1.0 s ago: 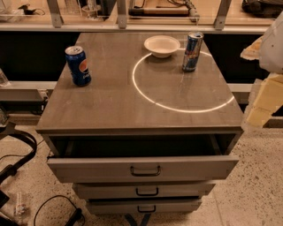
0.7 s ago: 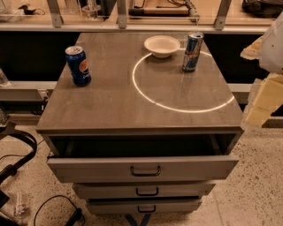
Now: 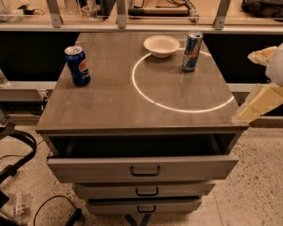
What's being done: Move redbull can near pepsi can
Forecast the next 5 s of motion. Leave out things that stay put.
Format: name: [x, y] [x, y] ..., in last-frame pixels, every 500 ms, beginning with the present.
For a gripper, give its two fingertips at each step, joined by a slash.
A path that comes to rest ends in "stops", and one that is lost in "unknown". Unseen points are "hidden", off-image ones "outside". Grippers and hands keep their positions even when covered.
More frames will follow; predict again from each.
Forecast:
slim blue and silver Red Bull can: [192, 52] [192, 52] [192, 52] [193, 52] [194, 52] [193, 52] [190, 52] [188, 52] [186, 53] [181, 49] [176, 36]
white robot gripper with yellow fingers: [235, 121]/[249, 56] [217, 97]/[243, 46] [205, 78]/[239, 36] [195, 73]/[229, 37] [185, 68]/[218, 38] [179, 63]/[209, 39] [180, 58]/[201, 40] [180, 53]/[194, 42] [179, 51]/[191, 42] [173, 48]/[186, 38] [166, 34]/[179, 24]

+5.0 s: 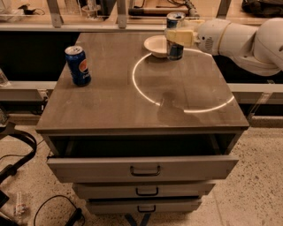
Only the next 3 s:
slim blue and silver Red Bull can: [176, 36] [152, 49] [126, 64] [108, 73] [99, 79] stops
white robot gripper with yellow fingers: [166, 34]/[179, 24] [142, 47]/[156, 35] [116, 62]/[130, 51] [98, 72]/[113, 60] [88, 80]/[103, 67] stops

